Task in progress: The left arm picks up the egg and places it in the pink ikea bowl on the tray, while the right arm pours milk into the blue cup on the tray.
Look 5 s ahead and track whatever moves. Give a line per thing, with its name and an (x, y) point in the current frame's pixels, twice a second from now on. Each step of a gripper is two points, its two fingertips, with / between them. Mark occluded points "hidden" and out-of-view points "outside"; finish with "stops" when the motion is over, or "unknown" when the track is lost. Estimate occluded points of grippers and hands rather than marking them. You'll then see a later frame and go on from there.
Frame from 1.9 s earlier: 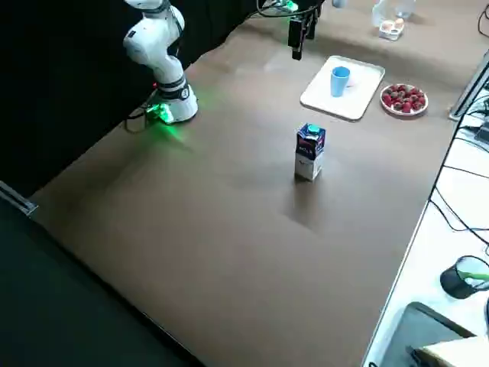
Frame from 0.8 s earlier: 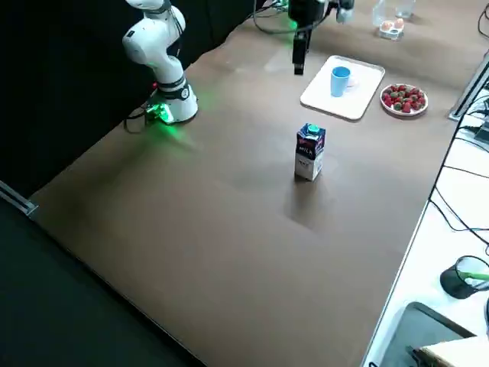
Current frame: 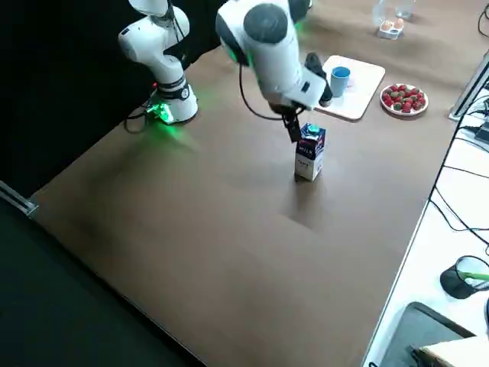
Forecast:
light brown egg: (387, 27) (387, 27) (387, 27) (388, 27) (394, 28) (399, 29) (402, 29) stops
clear plastic egg box: (387, 24) (388, 24) (388, 24) (389, 24) (393, 25) (397, 26) stops
left gripper: (296, 141)/(294, 117) (299, 154)/(292, 132) (303, 167)/(289, 146) (306, 176)/(287, 156) (307, 177)/(286, 157) (308, 178)/(285, 159) (310, 177)/(287, 158) (313, 173)/(290, 156) (316, 170)/(293, 153) stops

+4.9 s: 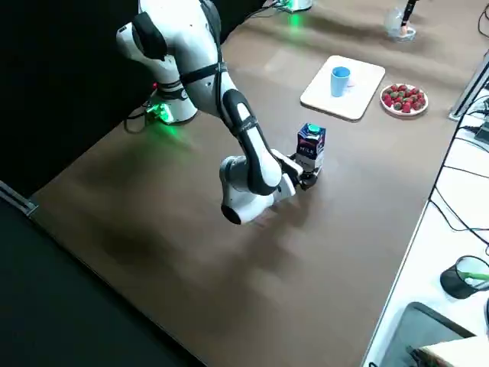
blue and white milk carton: (309, 152) (309, 152) (310, 152) (311, 151) (311, 151) (313, 148) (316, 143) (321, 133) (325, 122) hidden hidden
light brown egg: (404, 24) (404, 24) (407, 21) (410, 18) (410, 8) (396, 13) (373, 28) (357, 46) (352, 59) hidden hidden
left gripper: (319, 170)/(296, 154) (319, 169)/(296, 154) (319, 167)/(298, 154) (319, 166)/(300, 154) (319, 165)/(300, 154) (321, 162)/(302, 152) (323, 159)/(304, 148) (328, 150)/(310, 138) (338, 132)/(319, 120) (349, 111)/(331, 100) (361, 91)/(342, 80)
right gripper: (403, 27)/(406, 19) (403, 27)/(406, 20) (406, 24)/(409, 18) (410, 22)/(412, 15) (409, 12)/(412, 5) (395, 17)/(398, 10) (372, 33)/(375, 25) (357, 51)/(359, 43) (359, 56)/(361, 48) (377, 38)/(379, 31) (394, 21)/(398, 13)

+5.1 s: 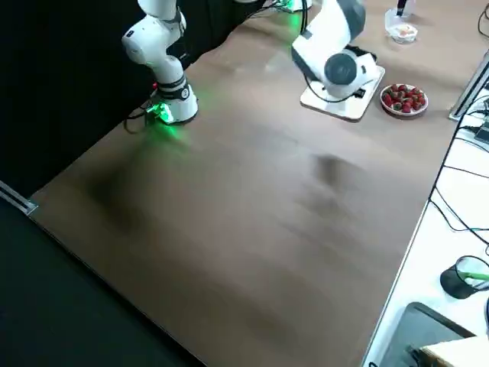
left gripper: (364, 86)/(345, 75) (359, 80)/(341, 70) (355, 75)/(337, 65) (352, 71)/(334, 61) (351, 70)/(334, 60) stops

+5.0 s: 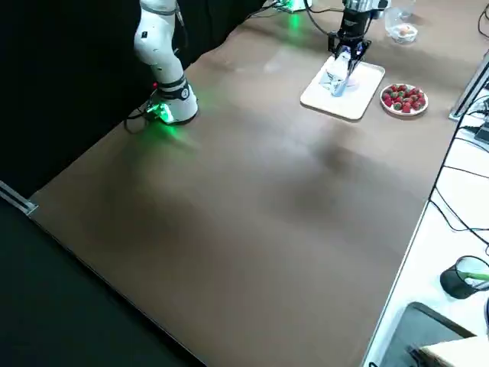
blue and white milk carton: (342, 63) (345, 77) (341, 91) (329, 104) (322, 117) (316, 129) (312, 137) (310, 140) (308, 142) (305, 145) (302, 147)
left gripper: (351, 67)/(335, 57) (351, 81)/(334, 71) (347, 98)/(329, 87) (336, 117)/(318, 105) (328, 132)/(310, 120) (320, 148)/(302, 135) (314, 157)/(298, 144) (312, 160)/(295, 147) (311, 162)/(293, 148) (312, 162)/(290, 149) (312, 163)/(288, 149)

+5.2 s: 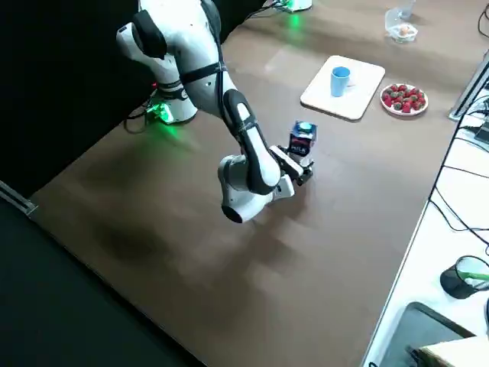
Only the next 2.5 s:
left gripper: (313, 163)/(287, 149) (309, 169)/(288, 151) (304, 176)/(284, 153) (299, 184)/(279, 155) (303, 170)/(290, 143) (309, 155)/(301, 130)

